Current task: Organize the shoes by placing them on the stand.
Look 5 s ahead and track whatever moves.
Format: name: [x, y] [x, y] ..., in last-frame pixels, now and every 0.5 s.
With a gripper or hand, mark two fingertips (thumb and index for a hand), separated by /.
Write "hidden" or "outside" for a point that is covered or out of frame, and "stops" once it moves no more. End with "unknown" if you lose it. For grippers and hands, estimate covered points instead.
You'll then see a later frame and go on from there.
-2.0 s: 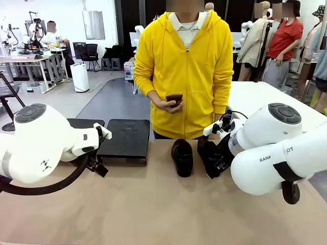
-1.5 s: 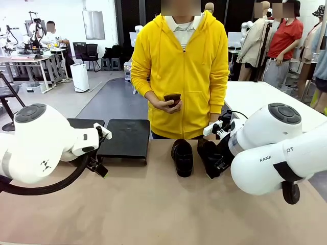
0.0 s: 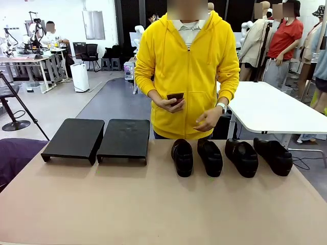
black leather shoe: [182, 158] [182, 158] [182, 156] [182, 154] [182, 142] [182, 127] [182, 112] [184, 111] [185, 110] [186, 108] [188, 108]
brown shoe brush: [175, 99] [174, 100] [172, 102] [172, 103] [170, 99] [169, 95] [167, 90] [172, 92] [178, 95] [180, 94] [181, 94]
hand on the left: [176, 100]/[184, 101] [174, 102]/[182, 102] [172, 103]/[181, 104] [171, 105]/[180, 106] [170, 100]/[178, 103] [168, 94]/[176, 98] [166, 88]/[174, 94] [172, 89]/[181, 93] [178, 92]/[189, 93] [180, 91]/[191, 92] [182, 91]/[193, 91]
hand on the right: [196, 121]/[193, 128] [190, 132]/[194, 147] [187, 141]/[193, 156] [187, 146]/[194, 161] [187, 135]/[194, 149] [187, 119]/[194, 134] [188, 103]/[194, 118] [190, 101]/[195, 117] [192, 101]/[196, 116] [192, 99]/[197, 116] [194, 99]/[198, 115]
robot's right gripper: outside outside outside [317, 125]/[291, 124] outside/[309, 117] outside [288, 129]/[265, 126] [287, 130]/[264, 126] [268, 148]/[247, 144] [262, 154]/[242, 150] [263, 155]/[243, 151]

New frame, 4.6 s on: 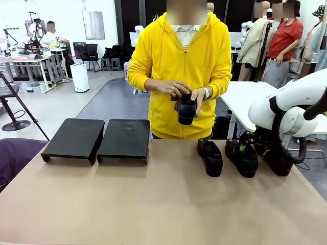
black leather shoe: [186, 108] [188, 107] [189, 107] [188, 107] [186, 107] [185, 106] [184, 109] [180, 132] [179, 154] [180, 157] [180, 158]
black leather shoe: [242, 157] [242, 157] [242, 157] [242, 157] [264, 144] [300, 134] [310, 136] [282, 129] [290, 140] [310, 147] [256, 153]
brown shoe brush: [180, 94] [182, 93] [182, 94] [180, 93] [178, 88] [177, 84] [178, 84] [181, 84] [183, 86] [185, 87] [186, 87]
hand on the left: [180, 91]/[191, 91] [182, 90]/[193, 91] [183, 91]/[194, 91] [180, 90]/[190, 91] [178, 84]/[187, 84] [177, 80]/[185, 81] [178, 79]/[186, 81] [180, 78]/[187, 81] [181, 81]/[188, 84] [182, 82]/[189, 85] [184, 82]/[191, 85]
hand on the right: [192, 99]/[197, 115] [194, 99]/[199, 115] [195, 98]/[201, 114] [194, 98]/[199, 113] [192, 97]/[197, 114] [191, 97]/[196, 113] [190, 100]/[195, 116] [185, 124]/[192, 139] [184, 148]/[190, 163] [185, 138]/[190, 152] [191, 123]/[193, 134]
robot's right gripper: [262, 154]/[242, 149] [263, 156]/[243, 151] [256, 158]/[244, 155] [251, 156]/[249, 156] [266, 142]/[265, 141] outside outside [281, 125]/[280, 124] [306, 137]/[305, 136] outside [273, 146]/[271, 145]

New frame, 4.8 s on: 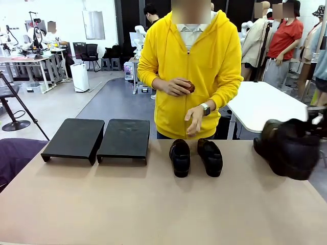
black leather shoe: [292, 148] [201, 160] [172, 179] [143, 199] stops
brown shoe brush: [186, 87] [187, 88] [183, 88] [179, 87] [180, 87] [181, 88] [183, 89] [186, 90] [189, 90] [190, 90] [191, 91]
hand on the left: [183, 82]/[191, 85] [185, 82]/[193, 86] [181, 82]/[189, 85] [178, 82]/[185, 85] [178, 82]/[185, 86] [179, 83]/[187, 87] [181, 84]/[189, 88] [184, 84]/[191, 88] [186, 84]/[193, 89] [188, 84]/[195, 89] [189, 85]/[196, 90]
hand on the right: [186, 119]/[188, 133] [198, 128]/[201, 135] outside outside outside outside outside outside [234, 139]/[225, 152] [232, 148]/[225, 164] [227, 149]/[228, 167]
robot's left gripper: outside outside outside outside outside outside outside outside outside outside [29, 123]/[7, 133]
robot's right gripper: [308, 145]/[307, 144] [210, 156]/[209, 156] [155, 187]/[153, 187] [152, 197]/[151, 197] [153, 196]/[150, 195] [154, 189]/[138, 182] [240, 164]/[212, 153] outside stops

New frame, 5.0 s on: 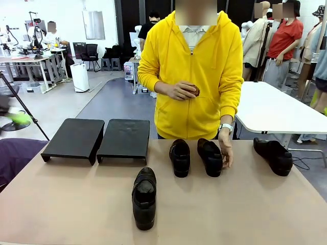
black leather shoe: [211, 157] [211, 157] [210, 156] [209, 145] [206, 120] [199, 109] [194, 106] [195, 105] [196, 103] [201, 104] [207, 104]
black leather shoe: [144, 199] [144, 199] [144, 199] [144, 199] [144, 199] [144, 199] [144, 199] [144, 199] [144, 199] [144, 199] [136, 194]
brown shoe brush: [191, 91] [192, 91] [191, 91] [190, 89] [189, 87] [185, 85] [180, 84] [181, 84] [182, 84] [188, 86] [195, 87]
hand on the left: [189, 85]/[196, 90] [190, 85]/[197, 90] [189, 85]/[197, 90] [188, 84]/[196, 88] [186, 82]/[194, 86] [183, 80]/[190, 83] [178, 79]/[185, 82] [179, 79]/[186, 82] [180, 79]/[188, 82] [188, 81]/[196, 83] [195, 83]/[206, 83]
hand on the right: [227, 149]/[228, 167] [216, 152]/[225, 167] [217, 150]/[224, 165] [217, 139]/[223, 154] [214, 113]/[220, 129] [207, 102]/[212, 117] [202, 99]/[207, 114] [203, 97]/[208, 113] [205, 96]/[210, 112] [210, 96]/[214, 112] [216, 97]/[219, 112]
robot's left gripper: [29, 123]/[7, 133] [158, 177]/[129, 174] [165, 176]/[138, 173] [162, 173]/[137, 176] [167, 177]/[144, 181] [171, 187]/[147, 190] [171, 187]/[146, 190] [168, 197]/[142, 198] [166, 202]/[146, 202] [160, 204]/[152, 204] [155, 200]/[153, 200]

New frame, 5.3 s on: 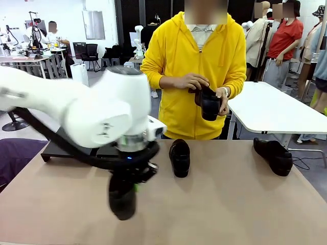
black leather shoe: [208, 103] [210, 102] [207, 102] [203, 102] [202, 102] [202, 102] [202, 102] [201, 103] [202, 103] stops
black leather shoe: [124, 188] [73, 175] [82, 160] [95, 132] [107, 126] [111, 133] stops
hand on the right: [218, 96]/[221, 112] [220, 96]/[222, 112] [217, 95]/[219, 111] [213, 95]/[216, 110] [211, 95]/[214, 110] [211, 94]/[214, 109] [210, 95]/[214, 110] [210, 96]/[213, 111] [212, 95]/[215, 110] [214, 95]/[217, 110] [213, 93]/[217, 108]
robot's left gripper: [138, 190]/[136, 190] [88, 176]/[86, 176] [97, 180]/[96, 180] [99, 122]/[97, 122] [122, 131]/[121, 131] [118, 135]/[117, 135] [118, 137]/[116, 137] [121, 134]/[112, 133] [126, 131]/[108, 128] [105, 131]/[82, 130] [34, 141]/[14, 156]

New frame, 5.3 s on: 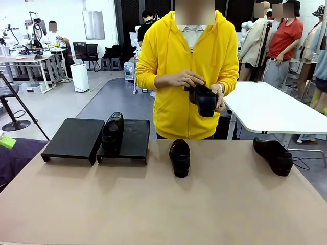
black leather shoe: [204, 100] [200, 99] [199, 95] [198, 94] [200, 94] [201, 94] [202, 95] stops
brown shoe brush: [194, 84] [188, 85] [185, 82] [186, 81] [189, 82] [190, 81] [191, 81] [192, 81] [192, 82] [188, 79] [185, 78]
hand on the left: [194, 80]/[204, 80] [188, 80]/[198, 81] [185, 78]/[196, 80] [186, 77]/[197, 79] [189, 78]/[200, 79] [189, 77]/[201, 79] [190, 77]/[201, 78] [191, 76]/[202, 78] [192, 77]/[202, 79] [186, 75]/[195, 75] [183, 73]/[191, 72]
hand on the right: [213, 92]/[217, 107] [208, 91]/[214, 106] [206, 86]/[213, 103] [206, 85]/[212, 101] [208, 85]/[213, 101] [209, 85]/[214, 102] [211, 86]/[216, 103] [213, 87]/[217, 104] stops
robot's left gripper: [14, 147]/outside [23, 151]/[2, 169] stops
robot's right gripper: outside outside outside outside/[305, 146] [303, 140]/[279, 144] [290, 144]/[268, 145] [277, 147]/[258, 146] [278, 152]/[259, 151] [273, 153]/[261, 153] [268, 154]/[266, 154] [270, 151]/[269, 151]

